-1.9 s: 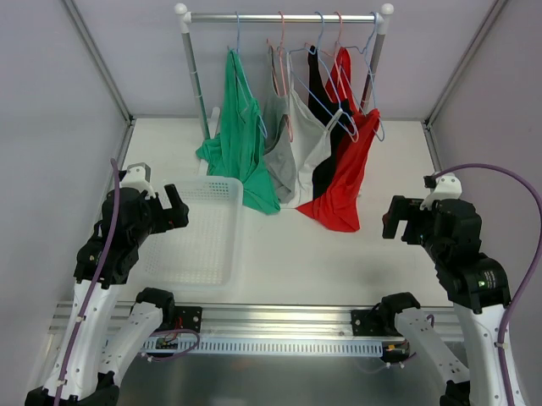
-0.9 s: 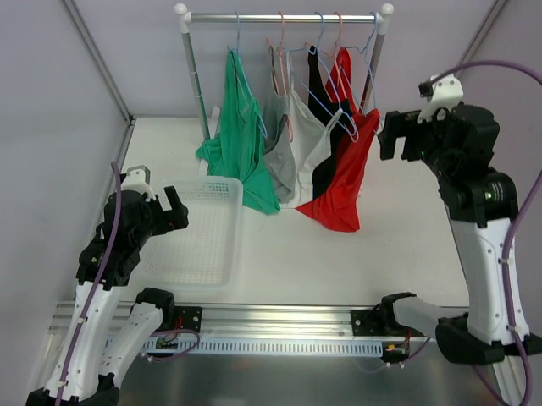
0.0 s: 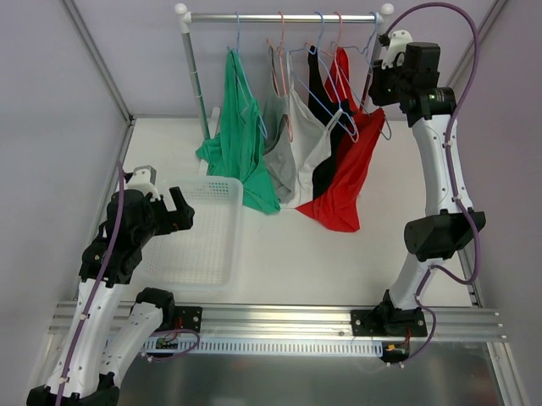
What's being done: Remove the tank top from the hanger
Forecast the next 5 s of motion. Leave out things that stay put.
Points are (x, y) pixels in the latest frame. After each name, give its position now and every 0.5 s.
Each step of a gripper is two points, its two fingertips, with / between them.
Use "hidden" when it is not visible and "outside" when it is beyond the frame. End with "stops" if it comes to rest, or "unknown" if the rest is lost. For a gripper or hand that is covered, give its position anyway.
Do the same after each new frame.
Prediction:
red tank top: (345, 156) (345, 156) (350, 157) (358, 165) (379, 185) (437, 240) (390, 257) (384, 250) (361, 232) (337, 220) (345, 240)
blue wire hanger: (365, 79) (367, 79) (375, 82) (396, 105) (445, 157) (510, 226) (406, 206) (397, 202) (371, 202) (343, 235) (374, 153)
black tank top: (327, 135) (327, 135) (328, 135) (326, 136) (324, 139) (330, 172) (324, 157) (324, 156) (325, 154) (324, 148) (323, 148)
pink wire hanger: (336, 78) (336, 78) (337, 78) (337, 78) (338, 78) (336, 79) (326, 78) stops
robot's left gripper: (161, 213)/(193, 209) (162, 214)/(193, 209) (163, 214)/(194, 210) (163, 214)/(194, 210) (165, 214)/(196, 210) (197, 178)/(221, 184) (300, 161)/(318, 184) (328, 153)/(350, 170) (314, 144)/(315, 145) (257, 131)/(258, 131) (294, 194)/(295, 194)
robot's right gripper: (370, 92)/(372, 92) (370, 90)/(370, 90) (377, 86)/(378, 86) (400, 109)/(400, 109) (449, 174)/(449, 174) (534, 240)/(534, 240) (413, 214)/(414, 214) (411, 211)/(411, 211) (399, 216)/(399, 216) (382, 264)/(382, 263) (373, 185)/(373, 185)

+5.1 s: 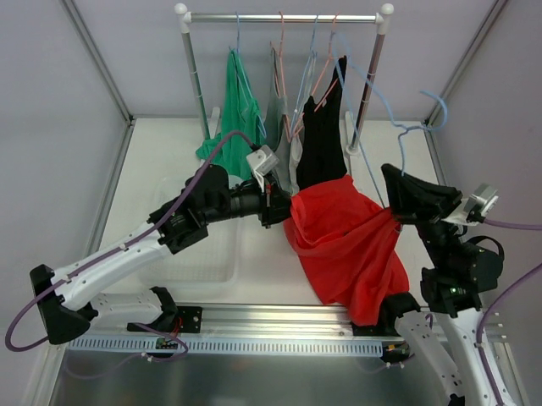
red tank top: (347, 245) (352, 251) (350, 253) (348, 252) (348, 252) (348, 252) (348, 252) (348, 252) (349, 253) (348, 256) (319, 222)
blue wire hanger: (383, 131) (463, 89) (433, 129) (379, 125) (368, 89) (368, 77) (361, 80) (355, 78) (351, 76) stops
robot's left gripper: (304, 206)/(305, 207) (324, 241)/(325, 241) (305, 245)/(311, 248) (260, 212)/(290, 226) (226, 224)/(257, 237) (225, 224)/(255, 236) (235, 227)/(264, 242) (303, 221)/(324, 243) (331, 246)/(349, 268) (338, 268)/(339, 269) (328, 200)/(329, 201)
robot's right gripper: (385, 164)/(385, 164) (444, 140)/(444, 140) (435, 154)/(435, 154) (371, 138)/(371, 138) (370, 90)/(370, 90) (360, 81)/(360, 81) (347, 96)/(371, 98) (395, 143)/(431, 151) (424, 192)/(465, 199) (420, 199)/(461, 203) (422, 198)/(463, 203)

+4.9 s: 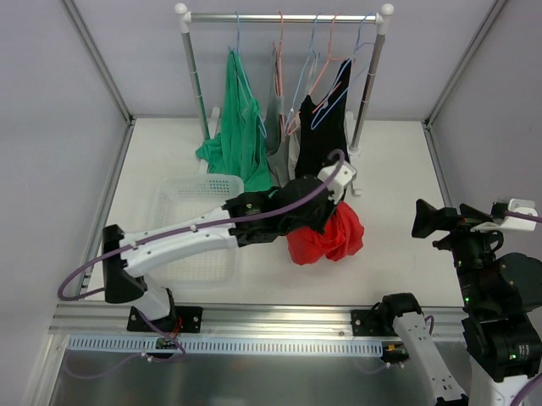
red tank top: (327, 232) (268, 159) (176, 169) (201, 206) (193, 175) (193, 195) (200, 224) (195, 234) stops
black tank top: (323, 154) (322, 167) (322, 167) (322, 167) (322, 167) (322, 167) (322, 167) (322, 167) (322, 167) (322, 167) (326, 164)
robot's left gripper: (333, 210)/(334, 211) (260, 131)/(262, 132) (157, 133)/(159, 132) (187, 181)/(188, 181) (169, 135)/(170, 135) (180, 162)/(182, 162) (181, 195)/(182, 195) (189, 217)/(192, 216) (171, 189)/(201, 177) (172, 204)/(203, 207) (175, 216)/(205, 220)
robot's right gripper: (421, 199)/(463, 204) (418, 194)/(459, 199) (411, 188)/(450, 191) (400, 183)/(437, 185) (395, 181)/(431, 183) (395, 181)/(431, 183) (386, 182)/(421, 182) (367, 178)/(397, 176) (353, 142)/(379, 140) (319, 86)/(335, 89) (318, 85)/(326, 87)

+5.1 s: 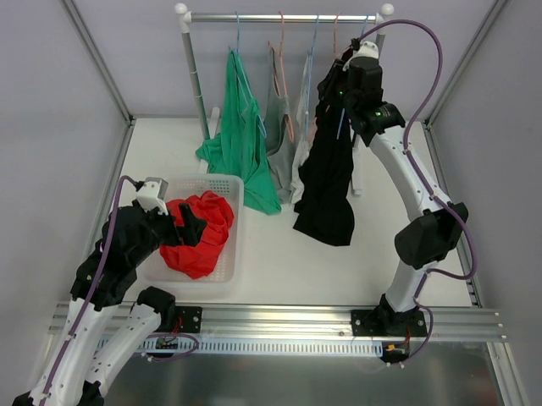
black tank top: (327, 163) (329, 162) (331, 159) (336, 160) (353, 167) (383, 202) (363, 227) (352, 228) (336, 217) (328, 221) (342, 246)
pink wire hanger: (331, 78) (337, 79) (345, 78) (358, 99) (395, 134) (441, 180) (394, 206) (382, 206) (364, 203) (364, 193) (395, 132)
robot's left gripper: (175, 216)/(205, 220) (176, 216)/(206, 220) (176, 216)/(206, 221) (176, 216)/(206, 221) (186, 206)/(214, 215) (220, 167)/(241, 182) (308, 136)/(327, 166) (329, 138)/(338, 147) (299, 131)/(299, 132) (256, 139)/(257, 139) (316, 227)/(316, 227)
robot's right gripper: (320, 86)/(327, 88) (329, 90)/(330, 90) (336, 85)/(336, 85) (350, 108)/(351, 108) (387, 152)/(387, 152) (430, 204)/(430, 204) (400, 233)/(401, 232) (385, 227)/(385, 227) (372, 229)/(372, 229) (366, 234)/(366, 233) (378, 170)/(378, 170)

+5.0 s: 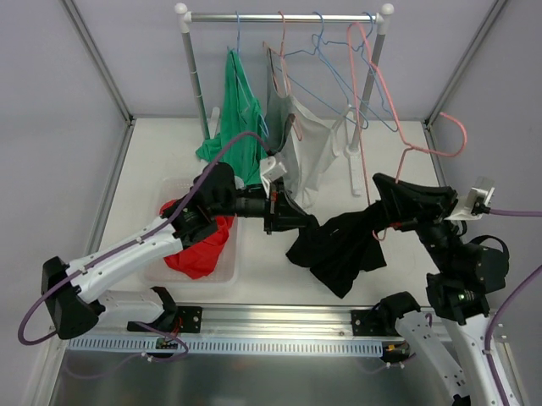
red tank top: (195, 234) (195, 234) (195, 234) (180, 233) stops
black tank top: (341, 246) (343, 249) (336, 261) stops
pink wire hanger: (392, 135) (424, 110) (440, 120) (397, 132) (385, 113) (373, 90) (360, 71) (351, 76) (344, 77) stops
white plastic basket: (193, 230) (193, 230) (193, 230) (175, 228) stops
robot's left gripper: (314, 221)/(314, 222) (312, 273)/(312, 274) (270, 268)/(271, 269) (234, 231)/(264, 241) (233, 213)/(264, 225) (193, 181)/(228, 182) (170, 207)/(205, 213) (177, 203)/(208, 205) (215, 205)/(242, 212) (302, 226)/(325, 245) (332, 250)/(351, 273)
robot's right gripper: (376, 174)/(376, 174) (405, 163)/(406, 163) (417, 155)/(417, 155) (387, 151)/(388, 151) (389, 124)/(390, 124) (375, 99)/(375, 99) (357, 78)/(357, 78) (346, 96)/(350, 96) (363, 95)/(391, 93) (396, 162)/(434, 160) (395, 201)/(432, 194)

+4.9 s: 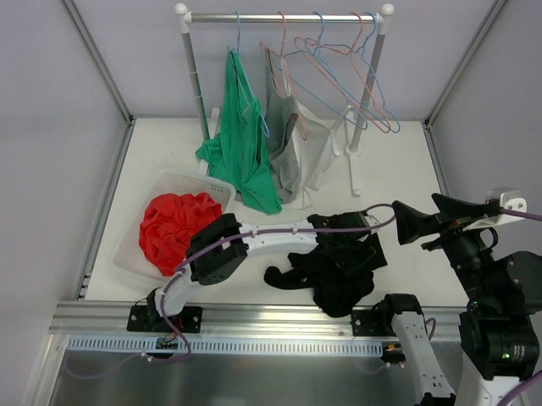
red tank top: (180, 233) (180, 233) (180, 233) (180, 233) (180, 233) (185, 233) (194, 229) (197, 227) stops
black tank top: (335, 261) (323, 265) (284, 207) (184, 211) (179, 240) (186, 242) (200, 237) (206, 228) stops
white plastic basket: (175, 228) (175, 228) (175, 228) (175, 228) (175, 228) (179, 229) (190, 226) (196, 222) stops
robot's left gripper: (332, 247)/(352, 270) (337, 259)/(338, 260) (289, 193)/(290, 194) (177, 173)/(179, 173) (160, 217)/(161, 216) (193, 239)/(194, 239) (211, 231)/(212, 230) (215, 219)/(223, 214) (178, 188)/(208, 173) (112, 182)/(147, 164) (108, 223)/(143, 207)
robot's right gripper: (397, 200)/(435, 193) (394, 203)/(431, 195) (394, 203)/(431, 195) (391, 202)/(427, 192) (387, 202)/(423, 190) (383, 202)/(417, 189) (382, 202)/(416, 188) (382, 202)/(415, 188) (377, 190)/(409, 180) (389, 193)/(424, 196) (403, 220)/(442, 223)

